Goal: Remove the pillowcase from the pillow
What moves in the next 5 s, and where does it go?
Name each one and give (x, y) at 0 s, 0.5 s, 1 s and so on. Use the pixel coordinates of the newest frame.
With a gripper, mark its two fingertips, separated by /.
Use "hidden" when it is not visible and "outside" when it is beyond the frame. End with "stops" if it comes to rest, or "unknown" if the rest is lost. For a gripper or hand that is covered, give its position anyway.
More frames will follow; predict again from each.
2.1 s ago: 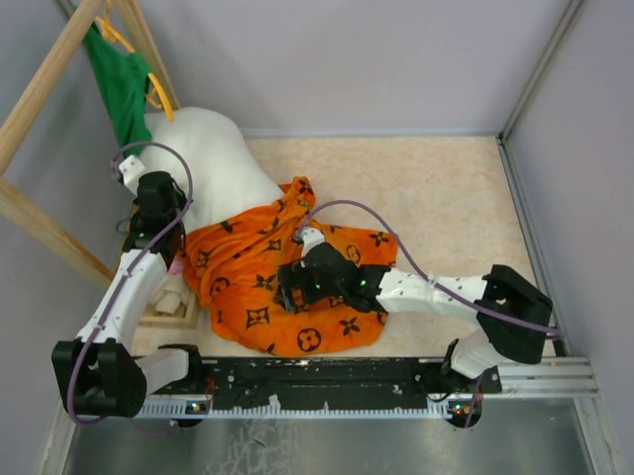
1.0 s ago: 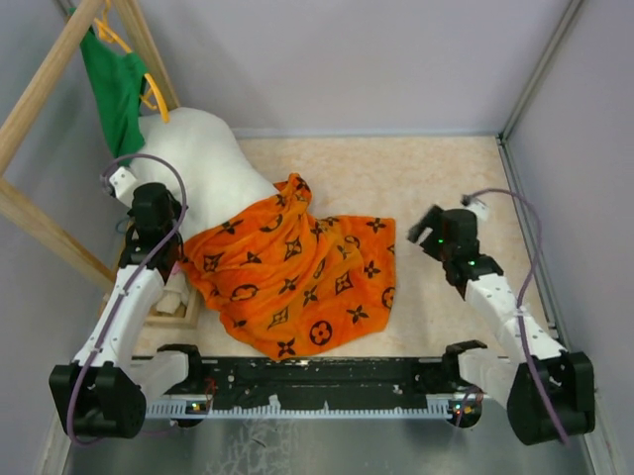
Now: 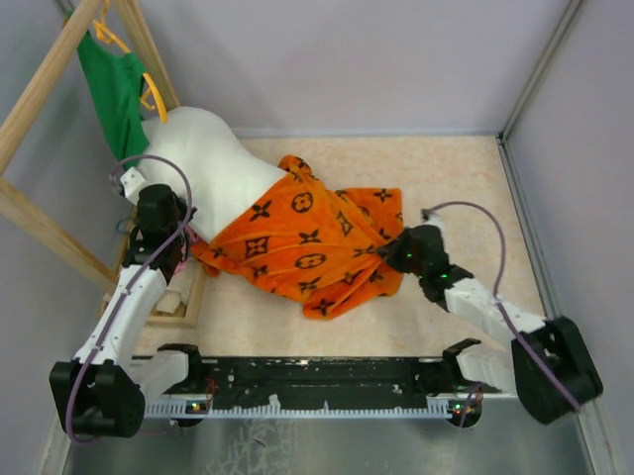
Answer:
white pillow: (228, 186) (230, 191) (224, 198) (222, 199) (219, 202) (218, 203) (219, 202) (226, 193) (219, 201) stops
orange patterned pillowcase: (312, 238) (310, 250) (294, 270) (297, 273) (300, 277) (302, 279) (303, 277) (315, 248) (305, 269) (305, 275) (310, 272)
robot's left gripper: (177, 200)/(177, 200) (177, 201)/(177, 201) (171, 202)/(171, 202) (177, 203)/(177, 203) (172, 206)/(172, 206) (163, 209)/(163, 209) (163, 208)/(163, 208) (169, 209)/(169, 209) (161, 209)/(161, 209) (161, 211)/(161, 211) (165, 215)/(165, 215)
robot's right gripper: (379, 251)/(379, 251) (399, 242)/(424, 257) (294, 245)/(330, 240) (350, 259)/(350, 259) (449, 233)/(449, 233) (405, 209)/(429, 224) (264, 291)/(290, 266) (336, 278)/(336, 278) (460, 234)/(460, 234) (269, 271)/(302, 255) (290, 291)/(290, 291)

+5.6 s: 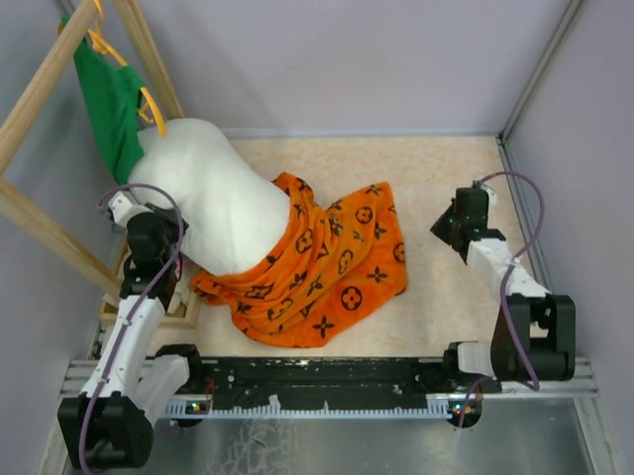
white pillow: (220, 203) (233, 202) (248, 205) (258, 198) (266, 193) (250, 193) (237, 189) (242, 189) (256, 190) (262, 191) (256, 193)
orange patterned pillowcase: (317, 267) (323, 275) (330, 287) (334, 278) (334, 265) (311, 229) (296, 227) (309, 228) (341, 229) (353, 225) (344, 231)
green tank top: (110, 100) (127, 103) (135, 107) (138, 113) (140, 118) (125, 110) (113, 109) (113, 112) (114, 117) stops
robot's left gripper: (171, 214)/(176, 209) (214, 193)/(245, 198) (228, 176)/(261, 188) (271, 198)/(298, 211) (283, 191)/(283, 191) (212, 170)/(212, 170) (213, 179)/(213, 179) (216, 183)/(216, 183) (239, 185)/(239, 185) stops
robot's right gripper: (434, 227)/(434, 227) (339, 227)/(371, 235) (304, 260)/(321, 271) (343, 245)/(346, 246) (371, 237)/(373, 238) (439, 243)/(439, 243) (312, 207)/(344, 211) (307, 234)/(307, 234) (387, 229)/(387, 229) (406, 224)/(406, 225) (431, 210)/(431, 210)

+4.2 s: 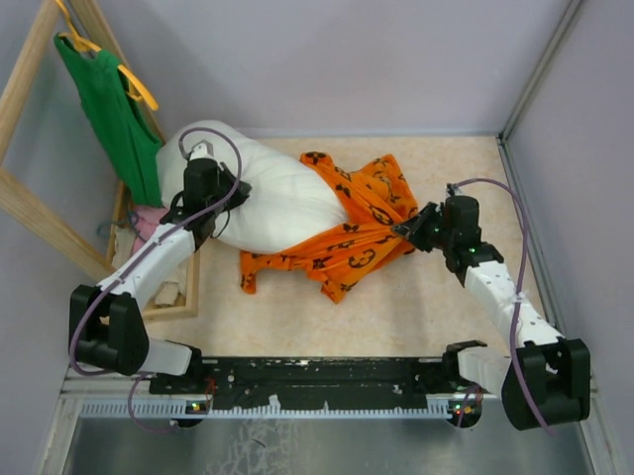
white pillow: (260, 191) (263, 192) (245, 195) (232, 198) (232, 197) (243, 195) (244, 190) (245, 197) (255, 200) (262, 193) (285, 187)
orange patterned pillowcase: (350, 228) (355, 223) (328, 243) (307, 259) (306, 260) (316, 264) (353, 267) (384, 269) (396, 271) stops
robot's left gripper: (243, 185)/(243, 185) (243, 185)/(243, 185) (217, 192)/(217, 192) (216, 196)/(216, 196) (217, 198)/(217, 198) (221, 193)/(221, 193) (212, 184)/(212, 184) (198, 177)/(198, 177) (230, 173)/(230, 173) (246, 156)/(246, 156) (253, 147)/(253, 147)
robot's right gripper: (399, 229)/(399, 229) (415, 219)/(415, 219) (474, 190)/(474, 190) (352, 181)/(386, 185) (284, 200)/(305, 196) (374, 223)/(374, 223) (424, 253)/(424, 253) (479, 232)/(482, 237) (416, 182)/(447, 197) (322, 208)/(348, 221) (333, 198)/(334, 199)

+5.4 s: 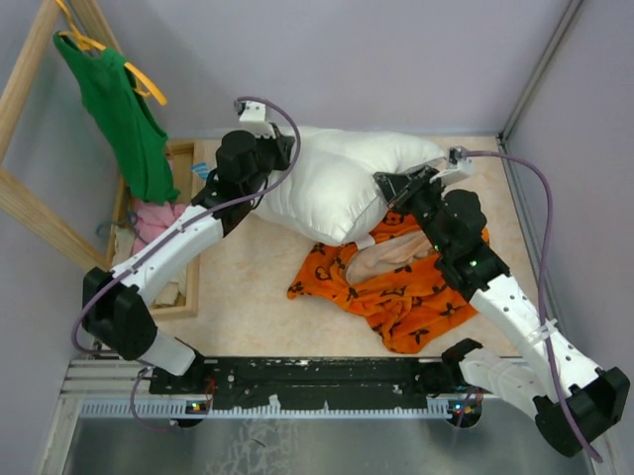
white pillow: (327, 180) (405, 155) (469, 170) (487, 187) (485, 197) (488, 199) (495, 204) (509, 208) stops
orange patterned pillowcase: (396, 272) (396, 272) (396, 272) (396, 272) (396, 272) (388, 274) (372, 278) (371, 278) (371, 278) (374, 280) (380, 282)
robot's left gripper: (290, 137)/(290, 137) (367, 92)/(367, 92) (442, 135)/(442, 135) (410, 162)/(427, 164) (338, 186)/(363, 192) (355, 250)/(355, 250) (311, 240)/(311, 240) (302, 242)/(302, 242) (276, 239)/(304, 239) (303, 325)/(327, 322) (325, 337)/(345, 327)
robot's right gripper: (380, 173)/(380, 174) (447, 140)/(447, 140) (505, 179)/(505, 179) (543, 196)/(544, 196) (537, 185)/(568, 220) (401, 111)/(443, 121) (420, 169)/(449, 184) (367, 183)/(399, 186) (368, 205)/(399, 205) (384, 203)/(413, 208) (382, 209)/(411, 215)

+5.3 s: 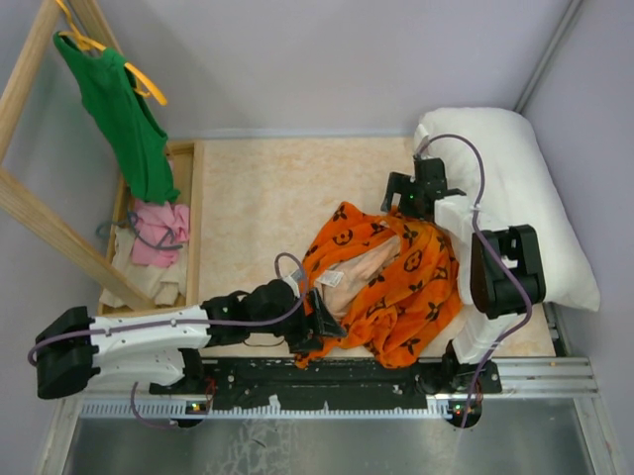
orange patterned pillowcase: (383, 284) (356, 274) (327, 262) (316, 257) (314, 256) (314, 256) (310, 247) (296, 205) (302, 227) (307, 249) (309, 255)
robot's left gripper: (325, 347)/(346, 335) (316, 325)/(316, 325) (229, 232)/(243, 226) (226, 235)/(251, 224) (229, 242)/(251, 230) (232, 231)/(251, 220) (236, 198)/(236, 198) (184, 137)/(184, 137) (167, 129)/(167, 129) (216, 254)/(219, 252) (239, 234)/(267, 229)
robot's right gripper: (383, 207)/(412, 214) (384, 200)/(414, 207) (381, 198)/(409, 206) (377, 214)/(400, 222) (366, 212)/(381, 215) (356, 211)/(367, 213) (368, 201)/(368, 201) (411, 119)/(411, 119) (431, 94)/(431, 94) (416, 222)/(419, 225) (344, 216)/(373, 212)

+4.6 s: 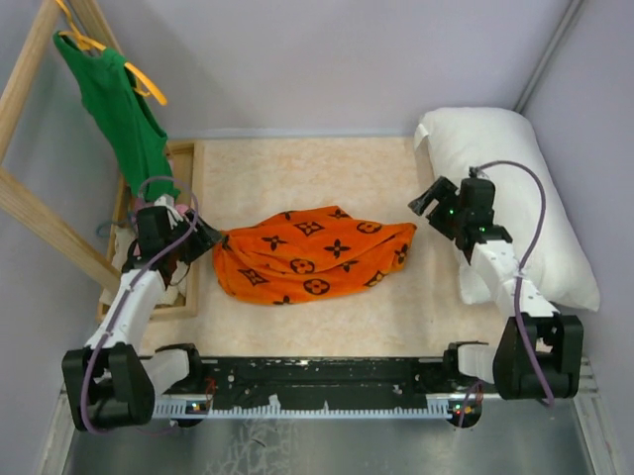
orange patterned pillowcase: (309, 255) (309, 255) (308, 255) (305, 253) (303, 253) (302, 254) (301, 254) (308, 248) (308, 247) (308, 247) (304, 230)
robot's left gripper: (207, 247)/(224, 235) (258, 241)/(284, 241) (286, 253)/(289, 253) (280, 203)/(280, 203) (259, 215)/(288, 214) (223, 222)/(253, 214) (217, 222)/(247, 213) (211, 222)/(241, 212) (209, 231)/(239, 221) (217, 234)/(244, 224) (237, 220)/(237, 220)
robot's right gripper: (410, 205)/(430, 220) (329, 236)/(354, 228) (335, 259)/(346, 256) (339, 224)/(357, 223) (304, 240)/(320, 228) (296, 266)/(306, 254) (294, 287)/(294, 286) (290, 227)/(290, 227) (316, 228)/(342, 218) (392, 219)/(418, 232) (384, 215)/(384, 215)

